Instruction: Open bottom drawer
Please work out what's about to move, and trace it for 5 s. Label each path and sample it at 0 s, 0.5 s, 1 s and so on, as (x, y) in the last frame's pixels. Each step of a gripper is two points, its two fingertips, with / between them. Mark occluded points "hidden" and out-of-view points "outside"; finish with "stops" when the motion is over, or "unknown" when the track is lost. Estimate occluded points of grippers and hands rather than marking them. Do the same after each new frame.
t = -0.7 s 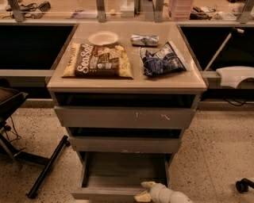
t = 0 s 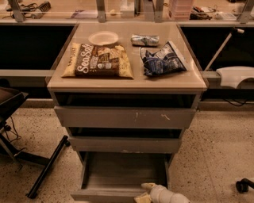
gray drawer: (124, 174) (124, 176) (124, 178) (124, 179) (124, 181) stops
white robot gripper: (142, 185)/(135, 199) (142, 188)/(135, 200) (143, 191)/(136, 201) (143, 193)/(137, 201) (143, 195)/(138, 201) (144, 196)/(138, 201) (144, 196)/(139, 201) (144, 197)/(139, 201) (144, 198)/(139, 201) (146, 196)/(140, 201) (149, 192)/(141, 201)

